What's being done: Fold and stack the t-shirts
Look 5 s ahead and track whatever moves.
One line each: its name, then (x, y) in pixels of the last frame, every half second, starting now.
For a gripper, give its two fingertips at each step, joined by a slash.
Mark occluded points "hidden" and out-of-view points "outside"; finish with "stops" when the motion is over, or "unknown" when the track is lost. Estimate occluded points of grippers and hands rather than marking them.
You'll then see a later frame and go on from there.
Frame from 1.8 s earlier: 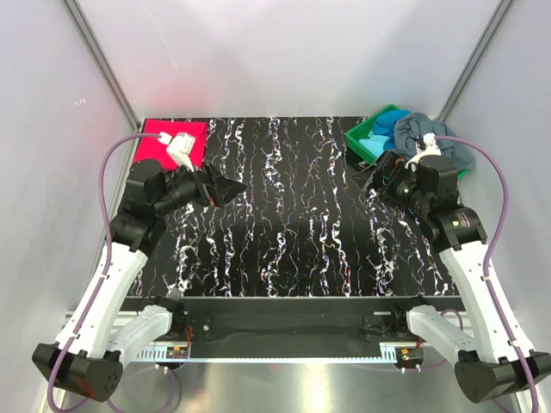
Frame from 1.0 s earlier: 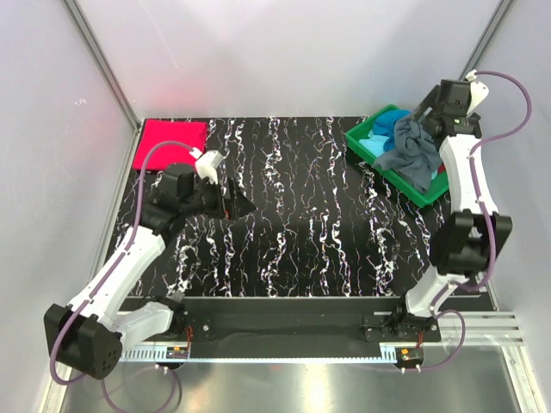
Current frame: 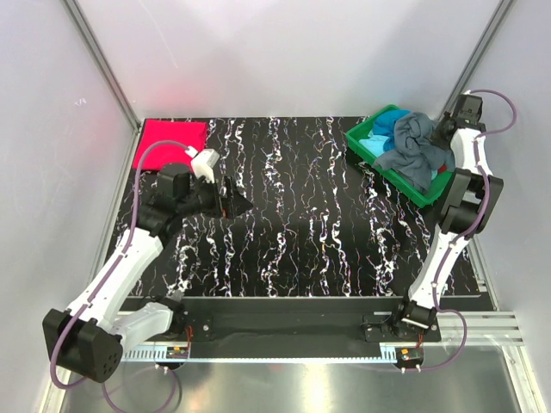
grey-blue t-shirt: (417, 151) (420, 146) (423, 152) (419, 152) (417, 152) (413, 143) (369, 163) (336, 197) (311, 218) (304, 215) (304, 215)
robot's left gripper: (230, 202)/(252, 204) (223, 198)/(247, 199) (215, 188)/(239, 187) (218, 203)/(242, 203) (219, 204)/(243, 204) (219, 204)/(243, 203) (209, 185)/(234, 182) (208, 203)/(234, 199) (223, 215)/(246, 210) (234, 205)/(254, 199) (269, 200)/(283, 196)
robot's right gripper: (433, 141)/(433, 141) (454, 64)/(454, 64) (438, 79)/(453, 89) (413, 164)/(432, 174) (414, 159)/(417, 160) (415, 99)/(415, 99) (401, 59)/(401, 59) (317, 158)/(318, 158) (268, 117)/(279, 122) (324, 179)/(344, 189) (341, 247)/(355, 260)

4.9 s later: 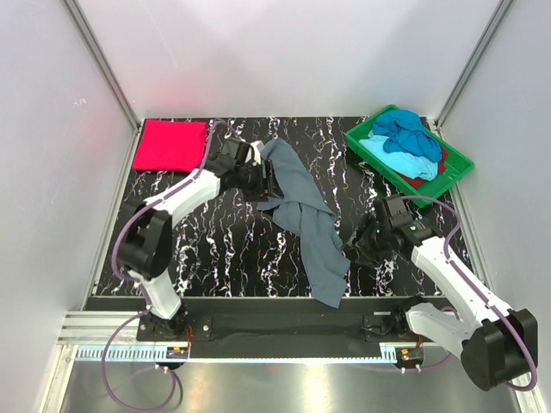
grey-blue t-shirt: (304, 215) (304, 215) (304, 215) (304, 215) (304, 215) (302, 214) (300, 213) (295, 203) (294, 198) stops
robot's left gripper: (268, 199)/(283, 195) (255, 200)/(263, 192) (257, 203)/(261, 197) (257, 209)/(262, 201) (261, 208)/(265, 203) (258, 180)/(258, 180) (241, 146)/(241, 146) (230, 148)/(230, 148) (228, 148)/(228, 148) (231, 157)/(231, 157) (232, 156)/(232, 156)
robot's right gripper: (341, 247)/(356, 260) (338, 237)/(352, 249) (339, 231)/(354, 241) (341, 229)/(357, 238) (342, 226)/(358, 235) (345, 266)/(358, 279) (330, 255)/(343, 267) (312, 206)/(325, 211) (345, 228)/(359, 237) (351, 255)/(362, 265) (352, 254)/(362, 265)

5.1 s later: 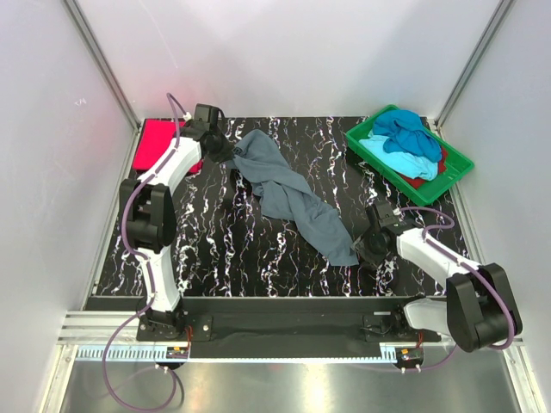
grey-blue t-shirt: (294, 198) (294, 198) (294, 197) (291, 154) (275, 172) (299, 195) (297, 142) (301, 126) (297, 231) (283, 245) (265, 217)
robot's left gripper: (233, 156)/(233, 156) (233, 155)/(233, 155) (234, 155)/(234, 155) (195, 82)/(195, 82) (139, 105)/(139, 105) (164, 79)/(164, 79) (159, 60)/(159, 60) (110, 85)/(110, 85) (79, 126)/(79, 126) (149, 128)/(149, 128) (162, 162)/(162, 162)
robot's right gripper: (351, 253)/(362, 264) (351, 254)/(359, 262) (355, 252)/(355, 252) (404, 126)/(404, 126) (496, 131)/(496, 131) (438, 59)/(438, 59) (430, 19)/(430, 19) (514, 62)/(514, 62) outside (414, 80)/(414, 80) (353, 120)/(353, 120)

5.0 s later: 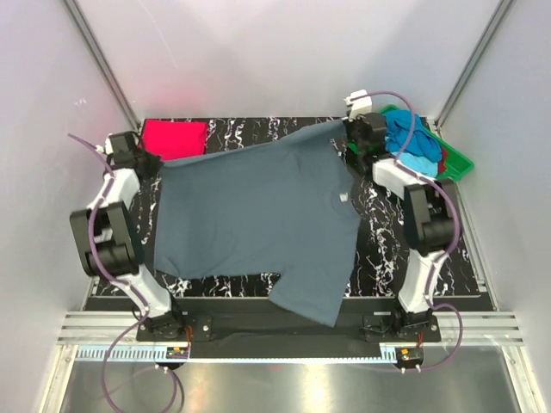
robot's left gripper: (162, 162)/(162, 162) (159, 148)/(159, 148) (162, 158)/(162, 158) (167, 180)/(167, 180) (165, 190)/(165, 190) (163, 193)/(163, 193) (157, 199)/(163, 194) (170, 187)/(181, 180) (177, 181)/(188, 172) stops
robot's right gripper: (352, 120)/(352, 120) (343, 117)/(343, 117) (343, 141)/(343, 141) (343, 173)/(343, 173) (353, 181)/(353, 181) (348, 195)/(348, 195) (346, 206)/(348, 206) (327, 201)/(339, 201) (300, 195)/(314, 193) (298, 195)/(311, 192) (293, 201)/(305, 197)

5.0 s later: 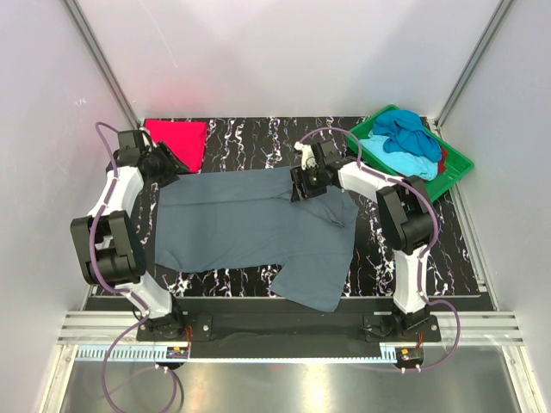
robot's left gripper: (179, 177)/(188, 169) (180, 176)/(189, 168) (182, 175)/(190, 167) (230, 188)/(238, 183) (277, 215)/(285, 213) (282, 219)/(291, 217) (288, 219)/(288, 219) stops
robot's right gripper: (292, 201)/(305, 197) (300, 201)/(315, 196) (297, 207)/(311, 202) (305, 207)/(315, 207) (339, 218)/(346, 221) (340, 224)/(348, 227) (345, 224)/(345, 224) (343, 218)/(347, 220) (342, 219)/(347, 221) (340, 222)/(344, 224) (341, 223)/(341, 223)

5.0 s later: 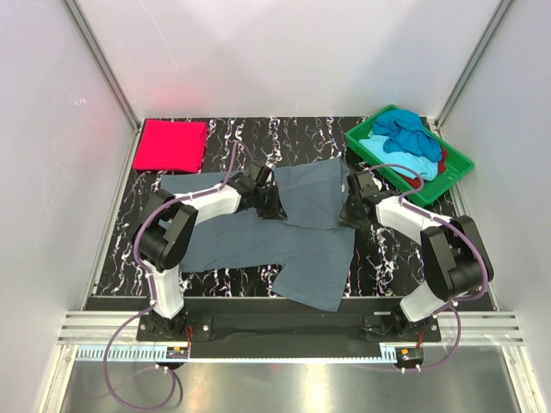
robot's left gripper: (286, 217)/(286, 217) (282, 220)/(282, 220) (265, 215)/(278, 212) (189, 212)/(199, 203) (173, 242)/(180, 233) (172, 245)/(179, 236) (167, 235)/(174, 224) (163, 222)/(170, 211) (163, 223)/(170, 213) (162, 228)/(169, 217) (159, 229)/(165, 219)
robot's right gripper: (341, 223)/(341, 223) (343, 220)/(343, 220) (334, 229)/(341, 233) (326, 268)/(333, 271) (328, 205)/(334, 207) (328, 193)/(333, 194) (332, 190)/(340, 193) (341, 276)/(348, 281) (347, 290)/(354, 296) (341, 286)/(347, 292) (341, 290)/(342, 291)

